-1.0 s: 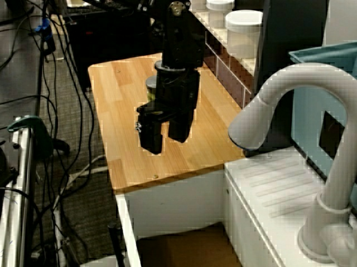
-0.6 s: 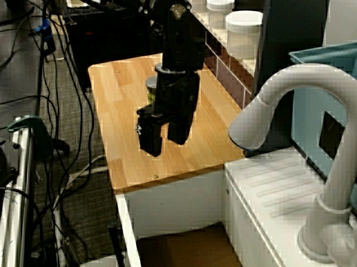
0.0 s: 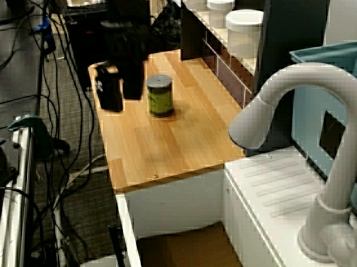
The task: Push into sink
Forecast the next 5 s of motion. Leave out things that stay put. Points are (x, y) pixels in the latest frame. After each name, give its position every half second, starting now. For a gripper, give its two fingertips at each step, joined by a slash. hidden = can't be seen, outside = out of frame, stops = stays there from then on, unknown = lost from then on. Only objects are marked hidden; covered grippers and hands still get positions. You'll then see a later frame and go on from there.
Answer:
green can: (160, 96) (160, 96) (160, 96) (160, 96) (160, 96) (159, 99) (158, 102) (164, 119) (174, 144) (179, 179) (205, 246)
black robot gripper: (113, 110)/(133, 98) (114, 86)/(127, 75) (129, 60)/(136, 51) (140, 69)/(140, 58) (149, 73)/(147, 62) (152, 82)/(150, 71) (156, 92)/(154, 80) (166, 111)/(164, 98) (180, 136)/(178, 122) (194, 157)/(192, 144) (202, 176)/(202, 161)

